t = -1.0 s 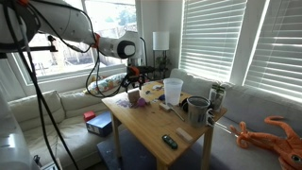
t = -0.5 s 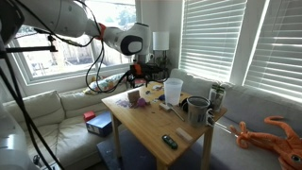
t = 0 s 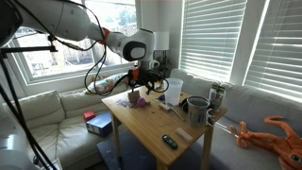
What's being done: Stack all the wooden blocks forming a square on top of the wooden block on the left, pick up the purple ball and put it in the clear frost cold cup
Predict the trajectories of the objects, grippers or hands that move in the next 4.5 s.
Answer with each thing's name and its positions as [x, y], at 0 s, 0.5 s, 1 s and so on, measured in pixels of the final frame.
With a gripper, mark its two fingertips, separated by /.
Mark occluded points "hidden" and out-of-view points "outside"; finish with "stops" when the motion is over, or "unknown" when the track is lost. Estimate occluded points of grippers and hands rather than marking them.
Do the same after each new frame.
purple ball: [142, 102] [142, 102] [142, 102] [142, 102] [145, 97] [149, 89] [159, 76] [165, 81] [170, 90] [174, 96]
gripper: [148, 94]/[134, 92] [150, 99]/[136, 96] [150, 102]/[138, 99] [147, 103]/[141, 101] [147, 102]/[142, 101] [153, 90]/[148, 90] [164, 74]/[159, 74] [171, 69]/[166, 70] [177, 68]/[168, 69] [178, 65]/[164, 65]

